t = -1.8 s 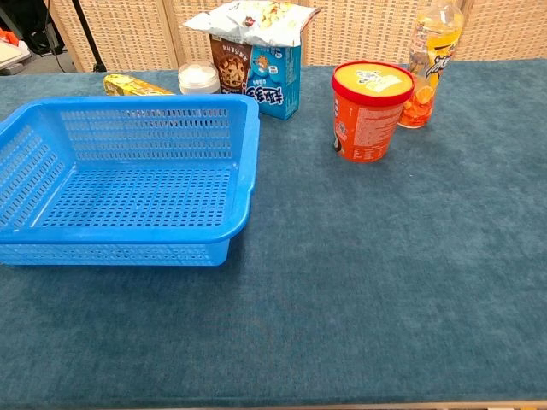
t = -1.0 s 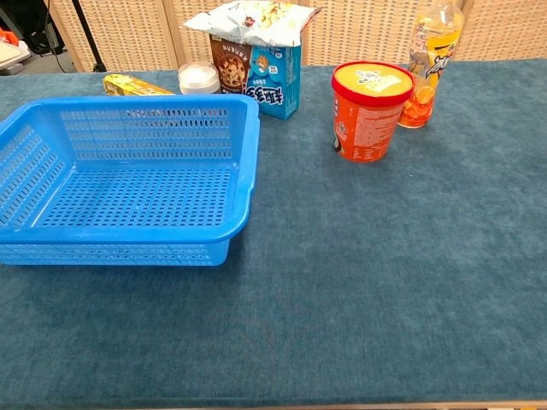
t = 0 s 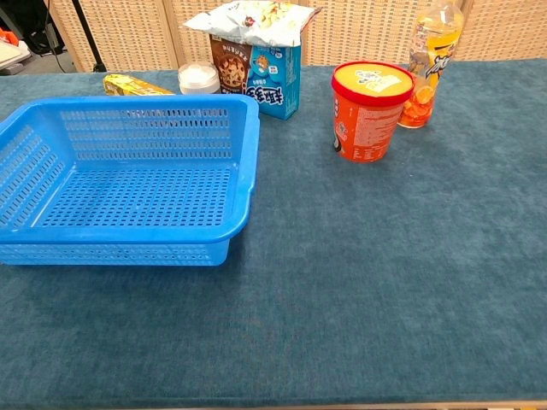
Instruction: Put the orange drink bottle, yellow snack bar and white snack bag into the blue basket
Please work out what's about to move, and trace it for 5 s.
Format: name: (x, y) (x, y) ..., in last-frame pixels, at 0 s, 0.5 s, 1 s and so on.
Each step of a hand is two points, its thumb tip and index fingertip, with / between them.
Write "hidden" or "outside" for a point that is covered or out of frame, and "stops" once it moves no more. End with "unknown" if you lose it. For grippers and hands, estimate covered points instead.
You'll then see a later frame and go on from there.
right robot hand: outside outside (530, 109)/(510, 9) (490, 63)/(487, 1) (464, 51)/(469, 0) (449, 42)/(459, 0) (446, 18)/(454, 0) (440, 29)/(446, 0) (431, 37)/(439, 0) (423, 42)/(431, 1) (422, 38)/(430, 6)

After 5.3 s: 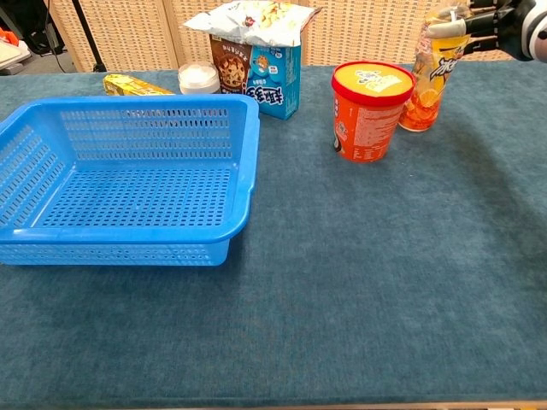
orange drink bottle: (437, 63) (444, 29) (455, 9) (435, 3) (393, 6) (345, 17) (282, 39) (219, 66) (184, 86) (171, 100) (166, 111)
left robot hand: outside outside (3, 111)/(0, 98) (5, 113)/(0, 101) (10, 120)/(2, 107) (19, 130)/(8, 116) (22, 133)/(11, 120) (20, 132)/(9, 120) (18, 130)/(7, 119) stops
right robot hand: (427, 31)/(433, 10) (430, 1)/(440, 0) outside outside outside outside outside (179, 2)/(198, 0) (138, 15)/(158, 1) (124, 30)/(145, 4) (116, 45)/(142, 14)

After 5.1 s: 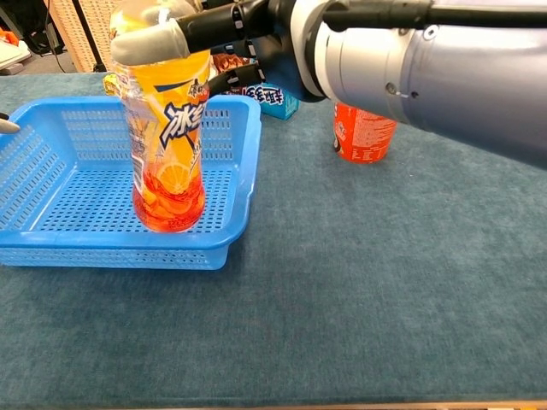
orange drink bottle: (164, 114) (169, 135) (175, 155) stops
left robot hand: (17, 128)/(7, 117) (15, 126)/(5, 115) (11, 122)/(2, 110) (3, 111)/(0, 97) outside (3, 97)/(0, 43) outside (35, 87)/(73, 21) (61, 83)/(101, 32) (80, 87)/(121, 45) (117, 102)/(162, 73)
right robot hand: (114, 49)/(141, 17) (130, 50)/(162, 9) (148, 51)/(184, 0) outside outside outside outside outside outside outside outside

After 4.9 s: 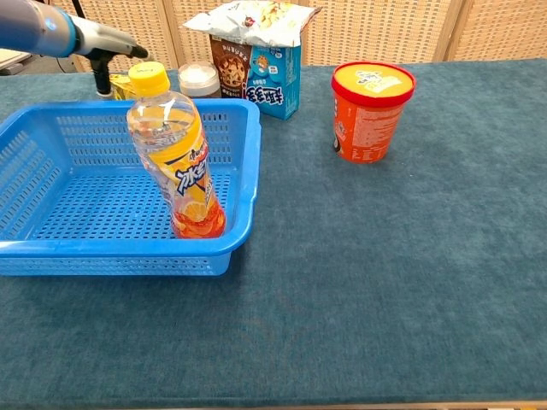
yellow snack bar: (139, 92) (139, 92) (136, 93) (132, 95) (125, 95) (120, 87) (113, 65) (118, 27) (128, 38) (124, 68) (94, 89)
left robot hand: (109, 97)/(154, 65) (120, 106)/(164, 81) (119, 107)/(158, 85) (117, 107)/(152, 87) (113, 104)/(145, 86) (110, 96)/(141, 75) (101, 68)/(133, 48) (107, 32)/(133, 9) (106, 36)/(144, 12) (93, 64)/(144, 41) (60, 85)/(121, 70)

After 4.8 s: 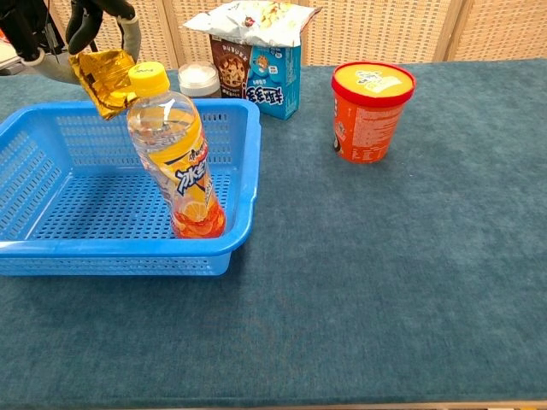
yellow snack bar: (106, 83) (88, 110) (119, 184) (118, 204) stops
left robot hand: (77, 79)/(130, 60) (40, 94)/(114, 78) (19, 114)/(118, 68) (15, 93)/(72, 13) (24, 94)/(70, 0) (81, 52)/(121, 0) (143, 17)/(181, 0) (174, 26)/(213, 0) (207, 31)/(238, 0) (228, 43)/(253, 0) (229, 39)/(251, 4)

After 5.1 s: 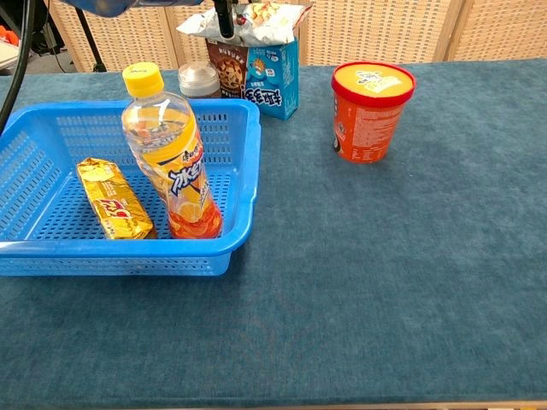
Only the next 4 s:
white snack bag: (246, 23) (234, 3) hidden hidden (147, 0) (94, 51) (85, 179) (87, 184) (87, 185)
left robot hand: (228, 38)/(250, 5) (217, 10)/(241, 0) outside outside outside (44, 70)/(101, 21) (32, 105)/(86, 70) outside outside

